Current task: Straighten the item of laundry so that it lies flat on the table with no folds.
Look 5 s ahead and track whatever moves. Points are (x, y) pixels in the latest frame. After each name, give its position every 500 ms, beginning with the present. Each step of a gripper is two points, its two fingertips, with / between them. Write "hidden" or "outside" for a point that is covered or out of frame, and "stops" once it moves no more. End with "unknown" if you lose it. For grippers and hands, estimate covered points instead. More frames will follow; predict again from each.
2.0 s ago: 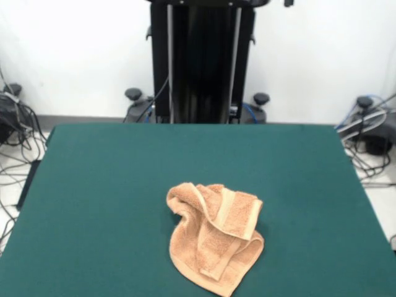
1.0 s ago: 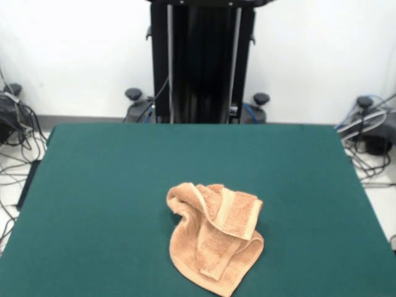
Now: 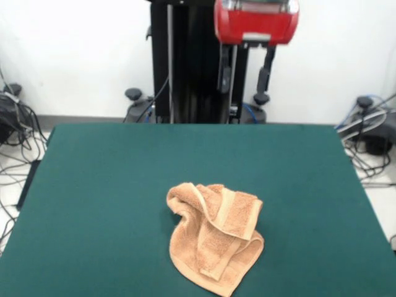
gripper: (260, 98)/(233, 98) (270, 121)/(246, 123) (284, 131)/(258, 132) (278, 149)/(251, 149) (245, 168)/(219, 168) (226, 177)/(201, 177) (230, 195)/(205, 195) (244, 208)/(219, 208) (242, 210)/(217, 211) (227, 212)/(203, 212) (226, 210)/(201, 211)

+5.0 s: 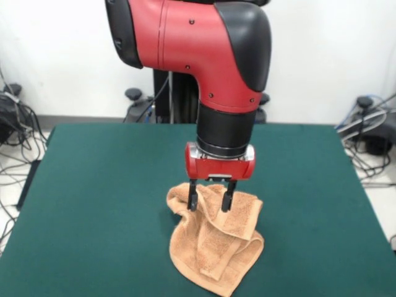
gripper: (225, 210)/(200, 211) (223, 209)/(199, 210) (209, 206)/(186, 207) (202, 205)/(180, 206) (209, 209)/(187, 210) (219, 199)/(198, 200) (213, 199)/(192, 199) (215, 202)/(194, 203) (215, 201)/(196, 202) (210, 202)/(191, 204) (204, 202)/(185, 203)

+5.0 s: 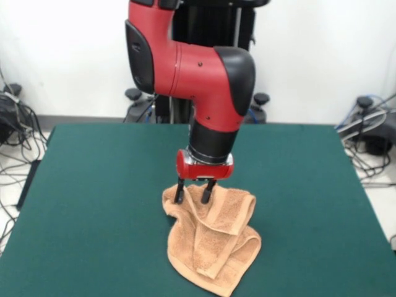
orange towel: (212, 233) (211, 234) (211, 234) (211, 234) (211, 234) (212, 233) (212, 233) (209, 229) (198, 196) (179, 133) (182, 97)
gripper: (204, 202)/(185, 203) (202, 204)/(183, 205) (201, 204)/(183, 205) (201, 204)/(182, 205) (201, 205)/(183, 206) (191, 205)/(191, 205) (189, 205)/(189, 205) (189, 193)/(189, 193) (188, 138)/(188, 138) (190, 73)/(190, 73) (189, 19)/(189, 19)

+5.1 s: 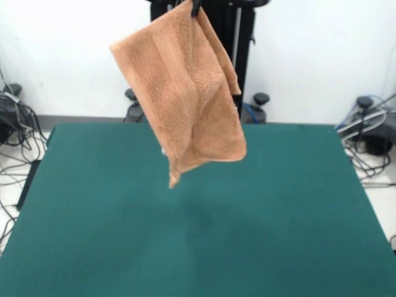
orange towel: (183, 92) (174, 84) (181, 85) (221, 103) (293, 118) (260, 133) (218, 149) (209, 158) (202, 158) (187, 158) (153, 163)
gripper: (189, 14)/(189, 14) (189, 4)/(189, 4) (195, 6)/(195, 6) (253, 22)/(253, 22) (313, 43)/(313, 43) (277, 65)/(277, 65) (233, 88)/(233, 88) (208, 102)/(208, 102) (203, 102)/(203, 102) (180, 103)/(180, 103) (122, 108)/(122, 108)

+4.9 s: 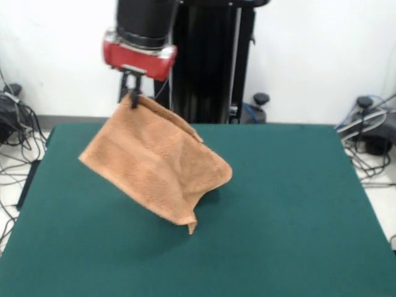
orange towel: (158, 161) (132, 170) (129, 174) (129, 175) (124, 173) (119, 178) stops
gripper: (132, 107)/(132, 107) (108, 112)/(108, 112) (126, 123)/(106, 119) (131, 126)/(108, 122) (121, 104)/(97, 99) (112, 21)/(86, 12) (110, 36)/(83, 26) (125, 87)/(98, 80) (144, 109)/(118, 104) (153, 126)/(127, 123) (154, 133)/(129, 130)

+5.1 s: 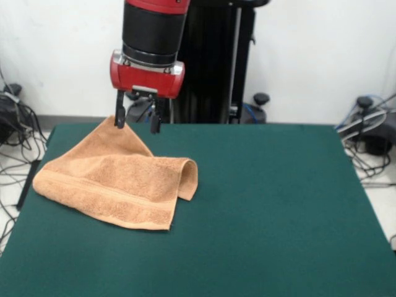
gripper: (153, 132)/(128, 129) (146, 129)/(119, 125) (150, 137)/(124, 134) (155, 136)/(131, 134) (155, 128)/(132, 126) (148, 133)/(125, 132) (141, 137)/(119, 136) (140, 138)/(119, 137) (139, 142)/(118, 141) (133, 130)/(112, 128) (128, 126)/(105, 123)

